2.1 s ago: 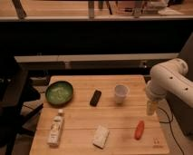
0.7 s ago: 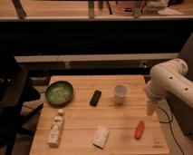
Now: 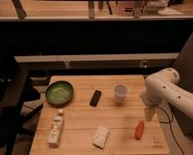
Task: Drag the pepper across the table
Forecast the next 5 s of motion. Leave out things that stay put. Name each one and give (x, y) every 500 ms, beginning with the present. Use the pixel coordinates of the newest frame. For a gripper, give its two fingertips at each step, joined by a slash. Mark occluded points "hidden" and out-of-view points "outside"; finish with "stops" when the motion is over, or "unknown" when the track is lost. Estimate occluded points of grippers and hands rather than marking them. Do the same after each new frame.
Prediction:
robot's right gripper: (148, 118)/(140, 97) (148, 122)/(139, 101) (148, 125)/(138, 104) (149, 129)/(137, 109) (148, 131)/(135, 112) (148, 132)/(135, 113) (148, 132)/(134, 114) (148, 133)/(134, 114) stops

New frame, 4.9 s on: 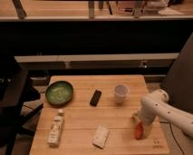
red pepper: (139, 130) (139, 130) (139, 130) (139, 130) (138, 129) (137, 126) (137, 123) (137, 122) (137, 121) (137, 119) (137, 117)
robot's right gripper: (147, 133)/(133, 115) (147, 133)/(133, 115) (147, 133)/(132, 115) (146, 133)/(132, 115) (144, 131)/(133, 117) (142, 127)/(136, 120) (140, 123)/(139, 122) (140, 121)/(139, 120) (140, 120)/(139, 119) (139, 118)/(138, 117) (139, 116)/(138, 115)

